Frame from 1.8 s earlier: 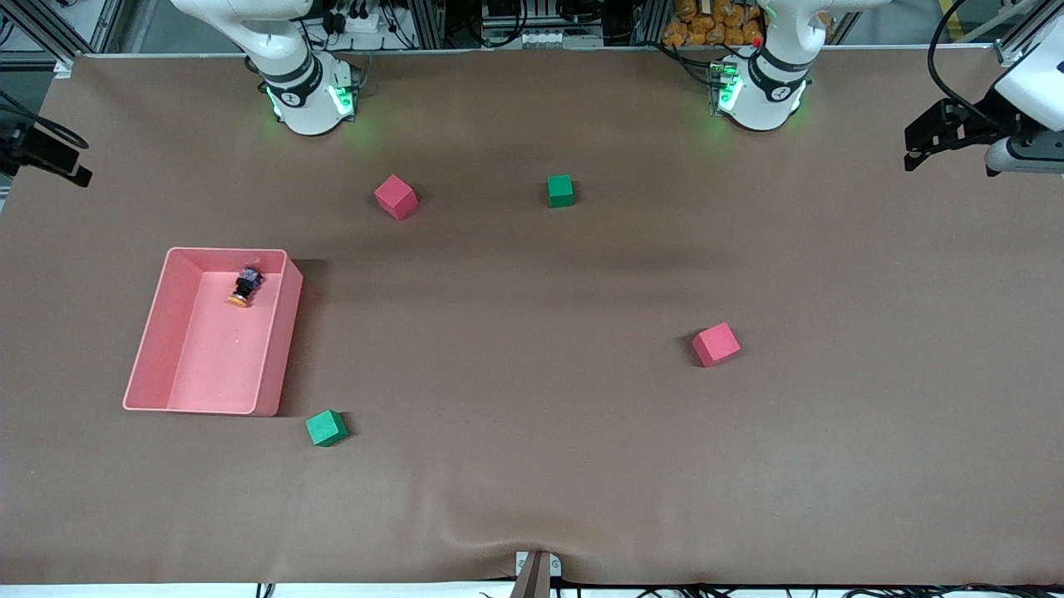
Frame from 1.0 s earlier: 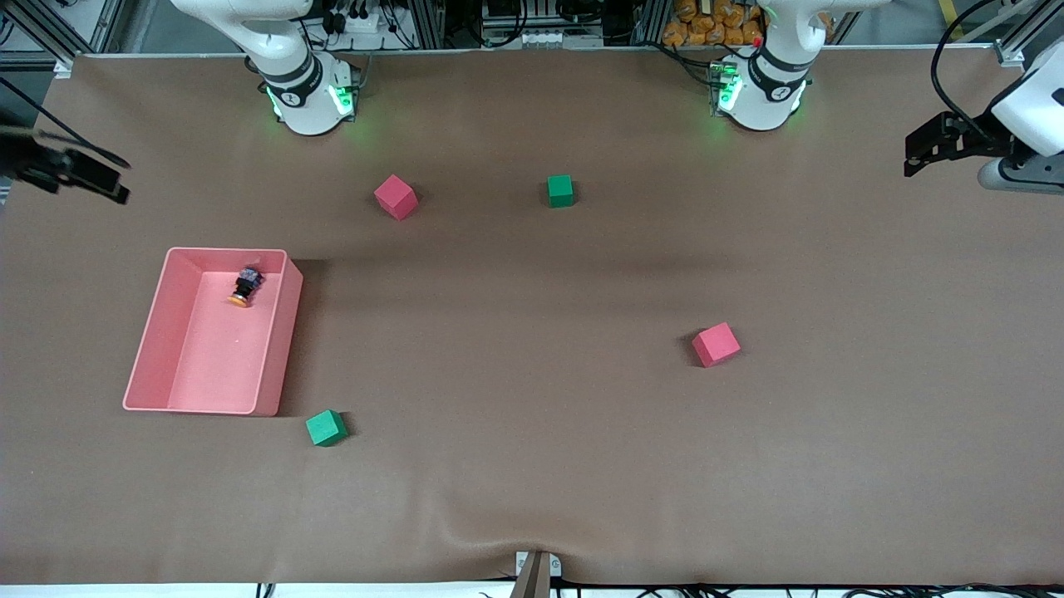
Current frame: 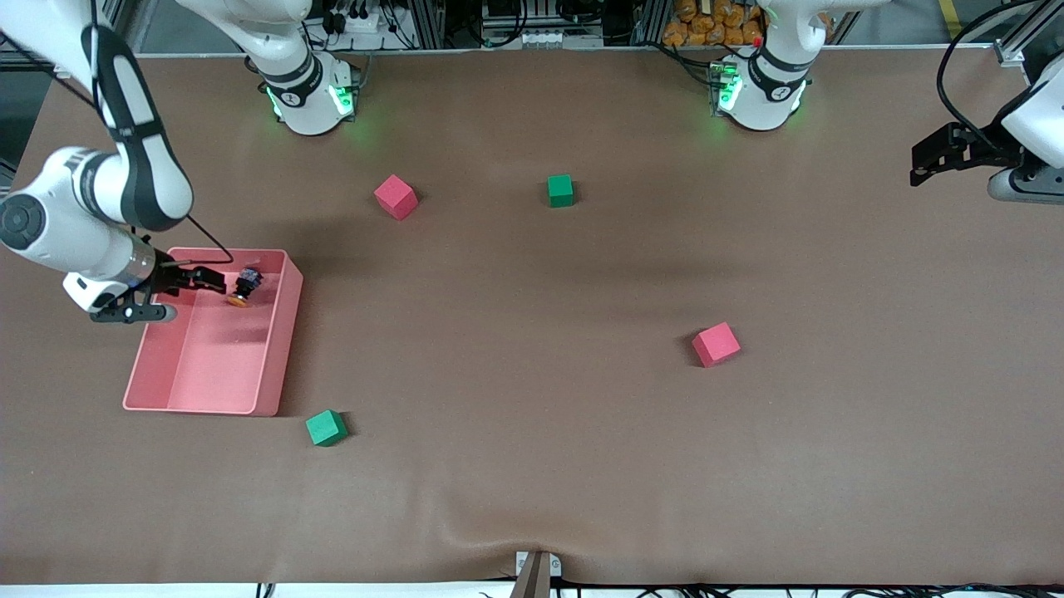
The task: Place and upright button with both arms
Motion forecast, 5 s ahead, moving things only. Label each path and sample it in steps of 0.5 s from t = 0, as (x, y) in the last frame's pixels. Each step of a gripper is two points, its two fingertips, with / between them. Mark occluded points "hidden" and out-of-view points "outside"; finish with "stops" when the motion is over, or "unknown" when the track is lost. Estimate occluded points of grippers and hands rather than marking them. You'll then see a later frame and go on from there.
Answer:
black push button with orange cap: (246, 286) (246, 286) (246, 286) (246, 286) (247, 288) (240, 304) (254, 324) (308, 331) (443, 304) (547, 295) (598, 303)
robot's right gripper: (177, 292)/(221, 290) (215, 306)/(256, 297) (212, 300)/(253, 292) (221, 277)/(260, 285) (238, 279)/(271, 287) (235, 300)/(254, 300) (213, 333)/(234, 328) (295, 338)/(315, 325) (444, 300)/(463, 287) (522, 312)/(542, 303) (585, 303)/(606, 300)

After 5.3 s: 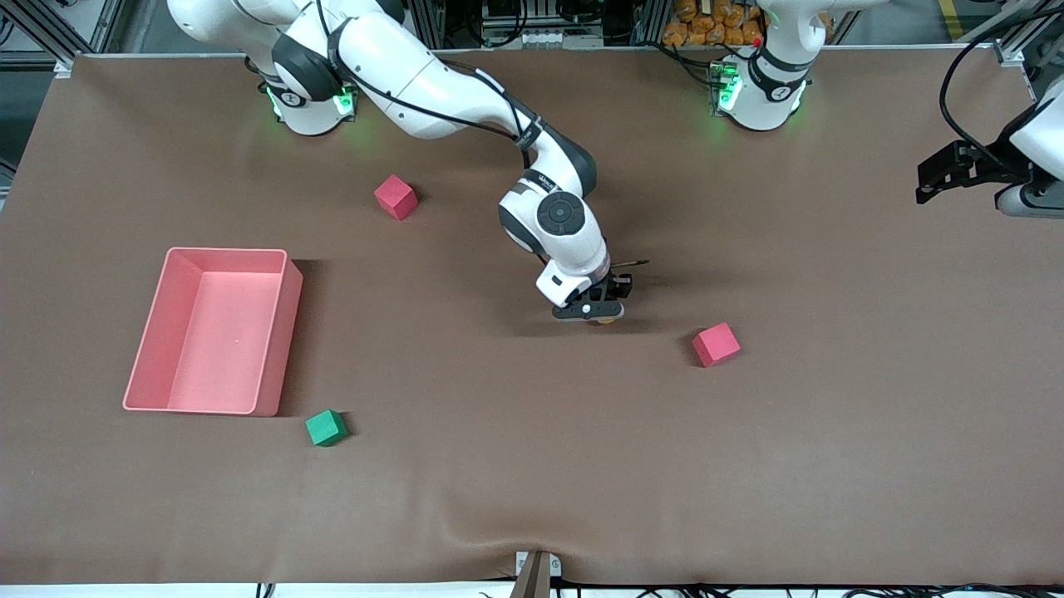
robot's left gripper: (921, 199)/(994, 202) (922, 201)/(996, 204) (877, 215)/(944, 223) (749, 258)/(806, 264) (652, 294)/(705, 292) (619, 306)/(668, 304) (605, 311)/(653, 308) (589, 312)/(631, 308) (581, 308)/(619, 305) (578, 301)/(613, 299) (584, 298)/(617, 294)
robot's right gripper: (593, 303)/(615, 302) (586, 311)/(631, 308) (547, 306)/(598, 302) (553, 281)/(602, 274) (563, 269)/(610, 258) (548, 275)/(597, 263) (522, 259)/(572, 246) (510, 269)/(561, 257) (428, 314)/(487, 310) (325, 322)/(394, 326) (276, 305)/(348, 307)

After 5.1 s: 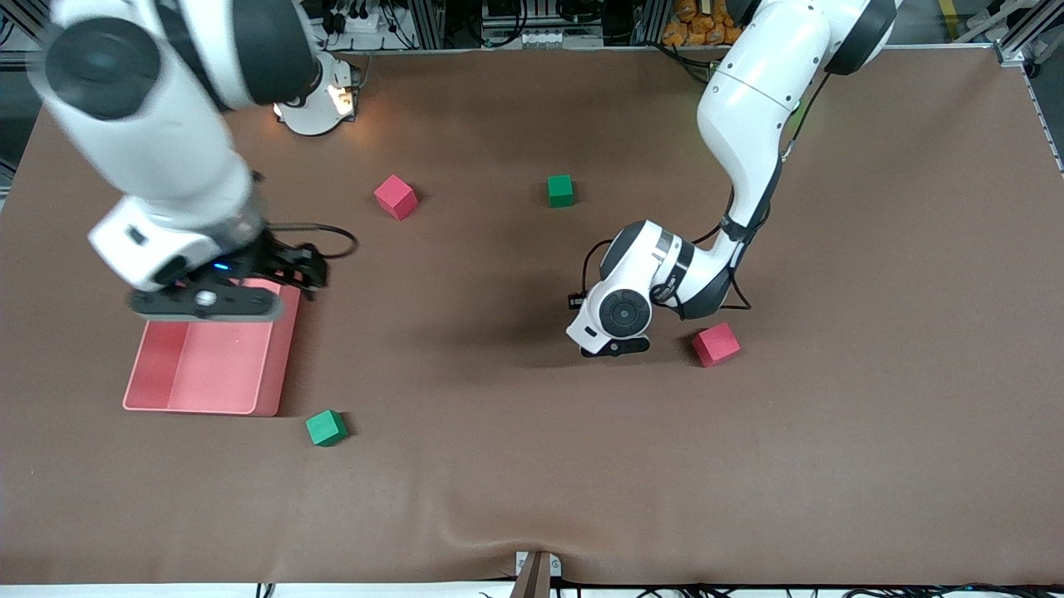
robot's left gripper: (585, 297)/(617, 293) (592, 294)/(612, 292) (593, 300)/(612, 297) (599, 306)/(618, 302) (577, 313)/(597, 308) (538, 323)/(557, 317) (526, 335)/(545, 329) (514, 338)/(533, 334) (522, 344)/(540, 340) (516, 342)/(545, 335) (498, 325)/(536, 308)
robot's right gripper: (238, 295)/(312, 296) (166, 244)/(242, 242) (69, 199)/(142, 195) (19, 176)/(88, 182) (43, 176)/(108, 188) (34, 189)/(98, 201) stops

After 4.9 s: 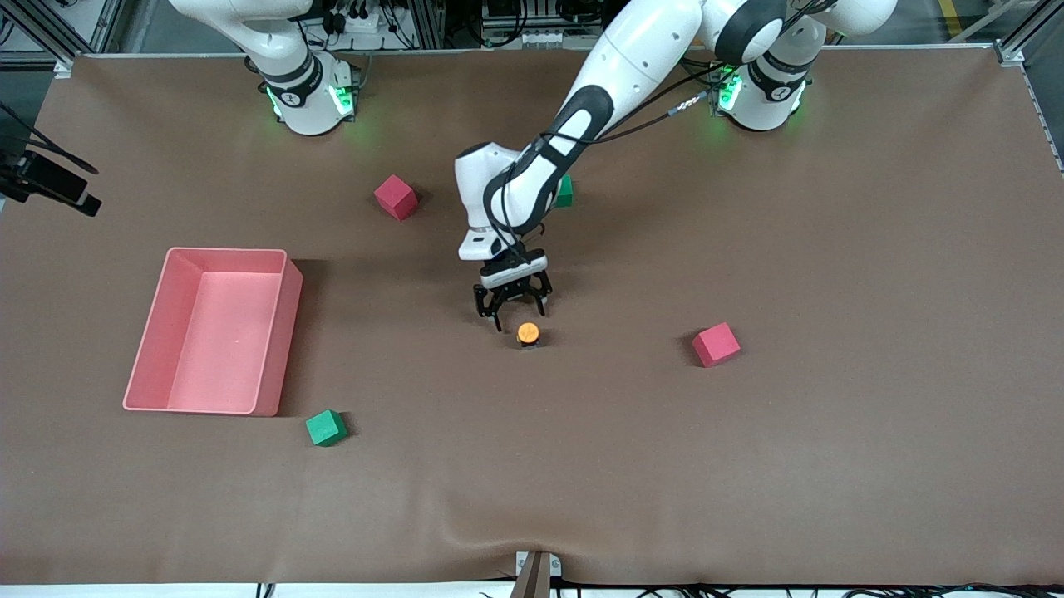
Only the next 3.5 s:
robot's left gripper: (501, 329)/(540, 314) (489, 308)/(525, 284) (516, 318)/(554, 287) (602, 343)/(644, 306) (724, 353)/(769, 316) (842, 322)/(897, 290) (944, 260)/(1017, 244) (974, 210)/(1050, 201)

